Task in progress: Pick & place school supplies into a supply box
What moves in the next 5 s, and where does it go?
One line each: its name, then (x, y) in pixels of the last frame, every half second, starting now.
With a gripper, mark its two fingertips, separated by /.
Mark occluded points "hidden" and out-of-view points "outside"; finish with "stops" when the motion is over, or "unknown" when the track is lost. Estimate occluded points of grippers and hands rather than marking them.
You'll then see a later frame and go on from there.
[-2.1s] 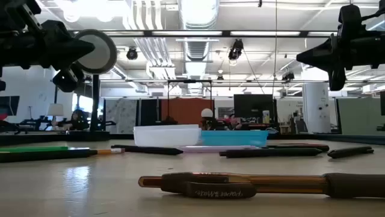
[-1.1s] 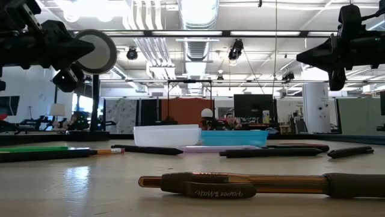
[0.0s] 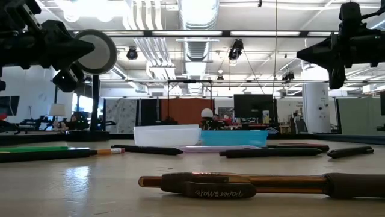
red-handled scissors: (294, 147) (294, 147) (294, 147) (294, 147) (294, 147) (294, 147) (294, 147) (294, 147) (295, 142) (278, 110) (226, 73)
robot's left gripper: (93, 52)/(93, 52) (93, 52)/(93, 52) (93, 53)/(93, 53) (101, 54)/(101, 53) (104, 58)/(104, 58) (104, 59)/(104, 59) stops
robot's right gripper: (296, 55)/(296, 56) (295, 71)/(295, 71) (273, 61)/(273, 61) (275, 67)/(276, 68) (300, 89)/(301, 93) (316, 118)/(301, 120) (306, 140)/(293, 140) (308, 156)/(296, 153) (307, 156)/(303, 155) (323, 114)/(319, 115) (226, 64)/(228, 68)

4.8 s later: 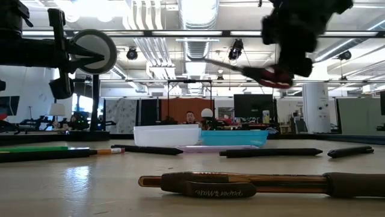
red-handled scissors: (254, 74) (183, 73) (170, 102) (174, 117) hidden hidden hidden hidden hidden hidden hidden
black pen: (351, 152) (351, 152) (351, 152) (351, 152) (351, 152) (351, 152) (351, 152) (353, 152) (356, 149) (323, 124) (244, 82)
black pen: (271, 153) (271, 153) (271, 153) (271, 153) (271, 153) (271, 153) (271, 153) (271, 153) (268, 152) (259, 151) (259, 151)
robot's left gripper: (103, 61)/(103, 61) (103, 62)/(103, 62) (103, 62)/(103, 62) (103, 62)/(103, 62) (103, 54)/(103, 54) (105, 73)/(105, 73) (109, 76)/(109, 76) (109, 78)/(109, 78) (109, 79)/(109, 79) (109, 80)/(109, 80) (109, 86)/(109, 86)
robot's right gripper: (272, 77)/(273, 80) (185, 74)/(187, 78) (170, 106)/(173, 110) (175, 115)/(184, 122) (176, 81)/(186, 91) (275, 88)/(269, 91) (366, 129)/(339, 128) (375, 155)/(350, 151) (370, 163)/(366, 162) (332, 124)/(332, 124) (225, 82)/(226, 83)

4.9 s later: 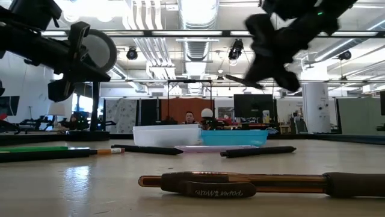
green pen: (33, 149) (33, 149) (33, 149) (33, 149) (33, 149) (33, 149) (94, 118) (155, 87) hidden hidden hidden
robot's left gripper: (109, 85)/(109, 85) (102, 86)/(102, 86) (77, 86)/(77, 83) (42, 105)/(36, 102) (34, 128)/(26, 128) (19, 165)/(14, 167) (75, 128)/(75, 127) (159, 87)/(160, 86) (158, 117)/(165, 114) (92, 79)/(90, 73) (23, 114)/(12, 111)
robot's right gripper: (242, 84)/(243, 84) (179, 102)/(180, 103) (164, 99)/(174, 105) (203, 81)/(209, 84) (224, 88)/(229, 90) (226, 89)/(231, 90) (236, 79)/(243, 82) (237, 85)/(244, 89) (239, 87)/(245, 91) (240, 90)/(244, 93) (240, 90)/(244, 93)

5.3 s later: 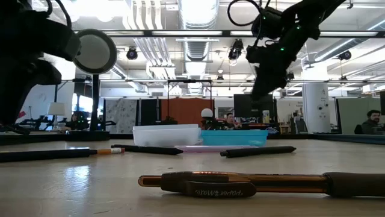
black pen: (259, 151) (259, 151) (259, 151) (259, 151) (262, 152) (253, 88) (184, 92) hidden hidden hidden hidden
robot's left gripper: (7, 123)/outside outside (0, 145)/outside outside outside outside outside outside outside outside outside
robot's right gripper: (252, 98)/(254, 101) (289, 101)/(282, 103) (321, 95)/(301, 98) (290, 142)/(274, 141) (289, 164)/(281, 163) (267, 94)/(266, 95) (177, 93)/(178, 94) (164, 99)/(173, 108) (196, 84)/(202, 88) (201, 95)/(207, 99) (201, 94)/(207, 98)

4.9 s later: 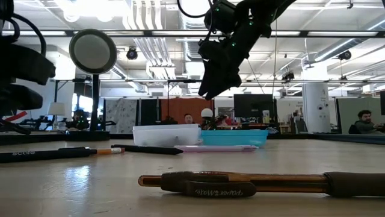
pink pen: (217, 148) (217, 148) (217, 148) (217, 148) (217, 148) (217, 148) (217, 148) (217, 148) (217, 115) (200, 100) hidden
robot's left gripper: outside outside (118, 90)/(118, 89) (168, 103)/(169, 102) (168, 115)/(173, 111) (125, 90)/(126, 85) (109, 93)/(110, 89) (109, 93)/(110, 88) (116, 91)/(115, 87) (124, 91)/(122, 88) (124, 95)/(122, 92)
robot's right gripper: (201, 95)/(207, 99) (209, 72)/(216, 75) (221, 58)/(231, 62) (230, 64)/(239, 68) (242, 66)/(248, 71) (283, 91)/(267, 99) (246, 133)/(238, 135) (247, 164)/(240, 161) (253, 147)/(252, 147) (205, 82)/(206, 82) (174, 105)/(181, 113)

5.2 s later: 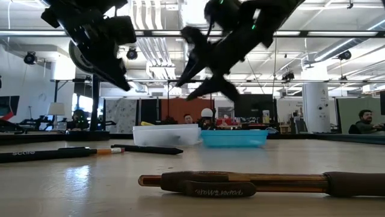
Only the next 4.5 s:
black pen: (147, 149) (147, 149) (147, 149) (151, 139) (164, 115) hidden hidden hidden hidden hidden
robot's left gripper: (130, 88)/(128, 84) (154, 121)/(149, 120) (153, 150)/(147, 151) (149, 150)/(148, 150) (184, 90)/(185, 90) (170, 118)/(174, 117) (179, 99)/(185, 96) (128, 93)/(131, 91) (85, 91)/(91, 89) (76, 96)/(82, 90)
robot's right gripper: (178, 88)/(187, 98) (242, 83)/(245, 89) (263, 92)/(265, 97) (261, 82)/(264, 88) (270, 76)/(274, 81) (268, 78)/(272, 82) (271, 83)/(274, 87) (275, 89)/(278, 92) (273, 87)/(276, 91) (277, 93)/(277, 98)

